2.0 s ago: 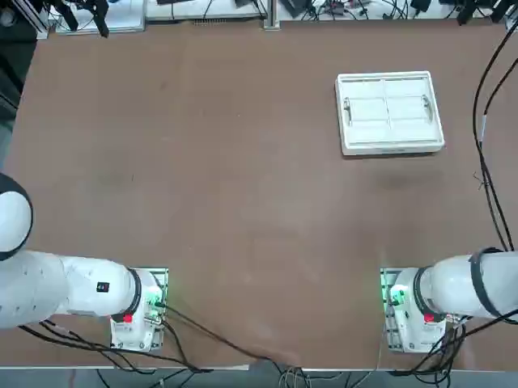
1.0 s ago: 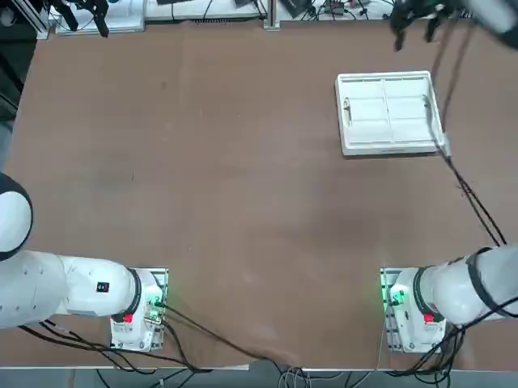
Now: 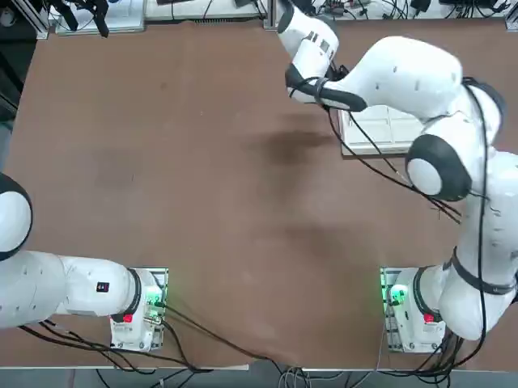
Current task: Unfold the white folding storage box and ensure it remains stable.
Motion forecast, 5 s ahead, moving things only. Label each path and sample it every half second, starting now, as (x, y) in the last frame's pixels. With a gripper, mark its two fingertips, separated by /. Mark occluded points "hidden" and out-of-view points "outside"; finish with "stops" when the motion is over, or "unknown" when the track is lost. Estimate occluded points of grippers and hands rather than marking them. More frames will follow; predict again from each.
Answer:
right gripper: (338, 103)/(359, 87) (336, 110)/(356, 96) (336, 113)/(354, 101) (336, 114)/(352, 103) (337, 115)/(351, 105) (338, 116)/(350, 107) (338, 115)/(349, 108) (339, 115)/(348, 108) (340, 114)/(346, 108) (340, 114)/(346, 108) (342, 108)/(348, 102)

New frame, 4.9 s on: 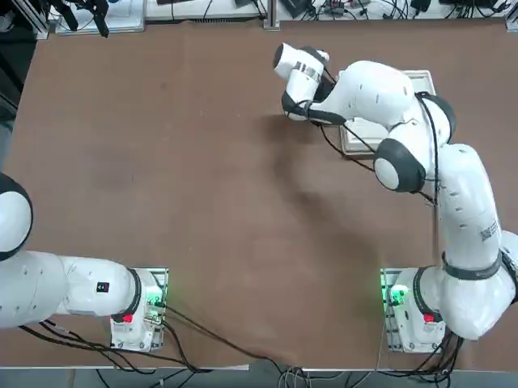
white folding storage box: (390, 112) (391, 111) (393, 108) (397, 103) (398, 100) (399, 98) (399, 97) (400, 96) (402, 94) stops
right gripper: (342, 109)/(348, 103) (343, 105)/(350, 99) (346, 100)/(352, 95) (350, 93)/(356, 87) (352, 88)/(357, 83) (354, 86)/(358, 80) (355, 84)/(359, 78) (355, 83)/(359, 77) (355, 80)/(359, 74) stops

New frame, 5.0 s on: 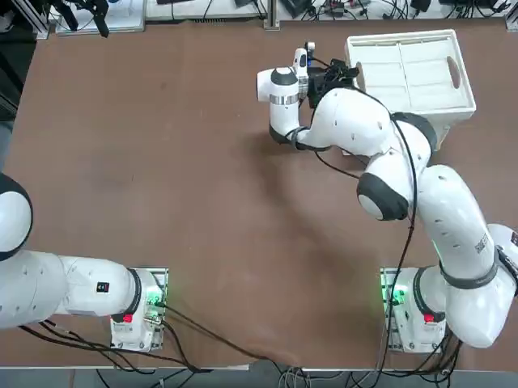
right gripper: (357, 78)/(360, 71) (357, 78)/(360, 71) (356, 77)/(360, 69) (355, 77)/(360, 67) (355, 78)/(360, 67) (355, 78)/(359, 66) (350, 74)/(355, 59) (349, 71)/(355, 54) (349, 66)/(359, 47) (354, 58)/(366, 40) (374, 47)/(380, 41)

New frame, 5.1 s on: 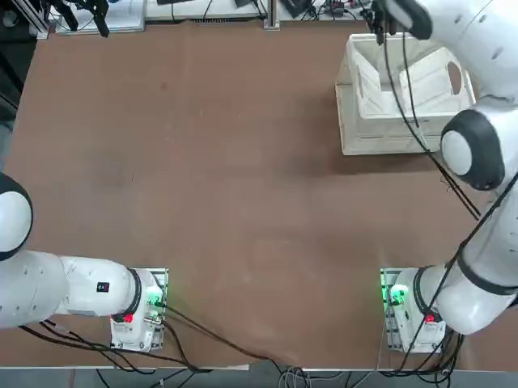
right gripper: (380, 44)/(384, 41) (385, 58)/(390, 57) (379, 77)/(384, 76) (369, 91)/(374, 93) (362, 97)/(366, 102) (362, 95)/(366, 99) (377, 99)/(381, 102) (393, 103)/(396, 104) (410, 106)/(414, 105) (436, 104)/(440, 101) (448, 103)/(452, 100)

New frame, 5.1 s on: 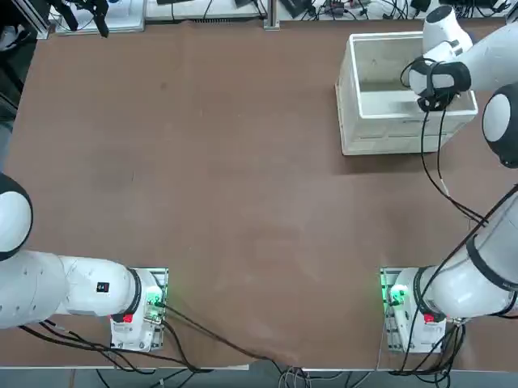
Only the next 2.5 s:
right gripper: (449, 103)/(453, 99) (431, 106)/(435, 104) (425, 87)/(430, 86) outside outside outside

